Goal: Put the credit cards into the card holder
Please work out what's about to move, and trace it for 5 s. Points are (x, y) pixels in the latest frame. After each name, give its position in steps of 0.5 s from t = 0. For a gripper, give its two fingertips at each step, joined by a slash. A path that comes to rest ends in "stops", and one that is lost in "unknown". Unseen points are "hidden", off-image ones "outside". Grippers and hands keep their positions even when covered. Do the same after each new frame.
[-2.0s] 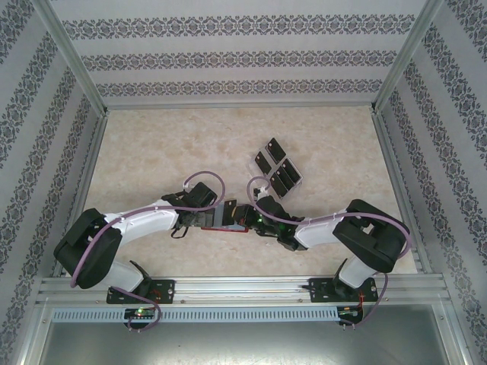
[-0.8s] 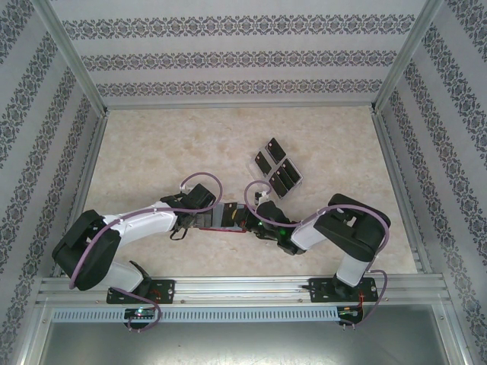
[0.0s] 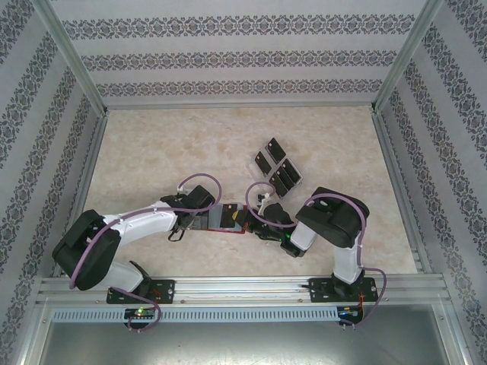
black credit card: (228, 215) (228, 214) (227, 215) (226, 216) (226, 217) (225, 217) (221, 216) (218, 216) stops
robot's left gripper: (172, 218)/(199, 220) (172, 218)/(199, 220) (172, 218)/(199, 220) (172, 218)/(199, 220) (172, 218)/(199, 220) (172, 218)/(199, 220) (172, 218)/(199, 220) (172, 218)/(199, 220) (172, 218)/(200, 220) (173, 210)/(200, 209) (173, 215)/(200, 214)
robot's right gripper: (234, 215)/(235, 215) (233, 214)/(233, 214) (232, 215)/(232, 215) (232, 216)/(232, 217) (232, 217)/(232, 217) (230, 216)/(230, 217) (228, 216)/(228, 216) (224, 216)/(224, 216) (219, 212)/(225, 217) (228, 207)/(236, 210) (231, 212)/(231, 212)

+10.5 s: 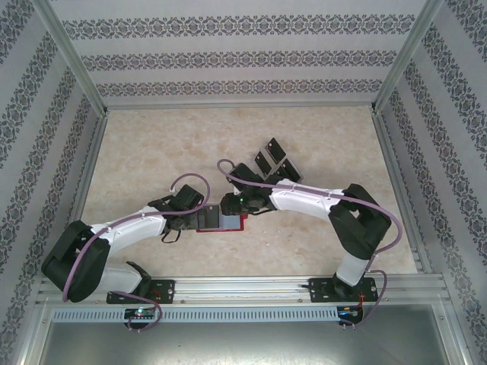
red card holder: (220, 217) (220, 217) (220, 217) (220, 217) (221, 217) (219, 217) (221, 217) (222, 216) (225, 216) (233, 216) (240, 217)
robot's left gripper: (173, 220)/(200, 219) (176, 213)/(203, 212) (178, 210)/(205, 208) (185, 212)/(211, 209) (197, 212)/(220, 208) (197, 212)/(219, 207) (194, 213)/(217, 208) (196, 213)/(219, 208) (207, 204)/(228, 199) (229, 202)/(250, 199) (244, 209)/(265, 207)
robot's right gripper: (225, 210)/(234, 209) (239, 209)/(254, 207) (238, 214)/(251, 211) (248, 209)/(248, 209) (253, 211)/(253, 211) (251, 211)/(251, 211) (251, 211)/(251, 211) (250, 211)/(251, 211) (249, 210)/(252, 209) (252, 196)/(264, 196) (274, 199)/(286, 200)

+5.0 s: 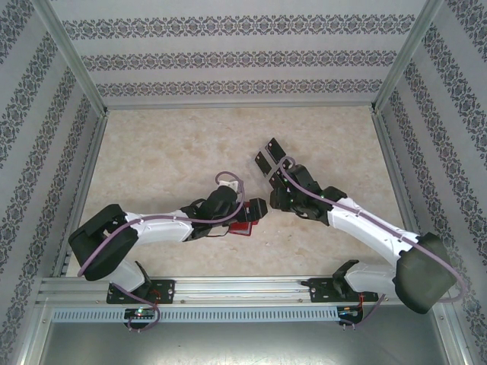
robot's left gripper: (244, 209)/(265, 207) (242, 199)/(262, 196) (225, 182)/(245, 175) (191, 182)/(212, 171) (202, 186)/(224, 178) (210, 199)/(234, 200) (215, 203)/(239, 207) stops
robot's right gripper: (274, 199)/(286, 200) (260, 215)/(261, 215) (245, 216)/(245, 216) (223, 214)/(224, 214) (245, 229)/(245, 229) (249, 226)/(249, 226) (249, 226)/(249, 226) (252, 221)/(254, 221) (252, 215)/(262, 215) (249, 212)/(259, 211) (256, 212)/(257, 212)

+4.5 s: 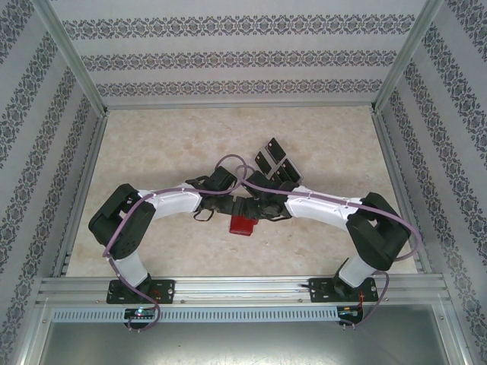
robot's right gripper: (249, 212)/(259, 211) (256, 212)/(256, 212) (257, 214)/(261, 214) (261, 216)/(262, 216) (251, 213)/(251, 213) (246, 214)/(246, 214) stops

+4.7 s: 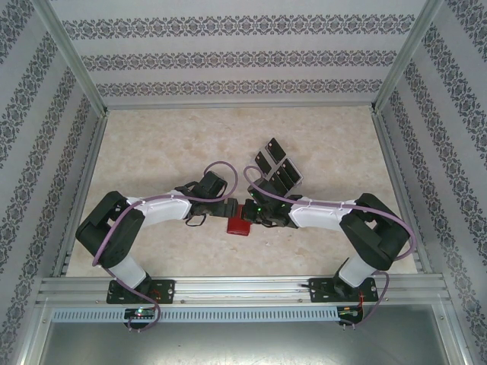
robot's left gripper: (207, 205)/(232, 208) (207, 205)/(232, 208) (207, 205)/(232, 208) (207, 205)/(232, 208) (207, 205)/(232, 208) (207, 205)/(232, 208) (207, 205)/(232, 208) (207, 205)/(232, 208) (207, 204)/(232, 206) (198, 210)/(224, 212) (197, 228)/(222, 232)
robot's right gripper: (243, 214)/(244, 214) (242, 214)/(242, 214) (239, 215)/(240, 215) (239, 218)/(240, 218) (238, 219)/(238, 219) (238, 221)/(238, 221) (236, 227)/(236, 227) (230, 226)/(236, 226) (246, 215)/(259, 215) (257, 234)/(270, 235) (255, 231)/(261, 232)

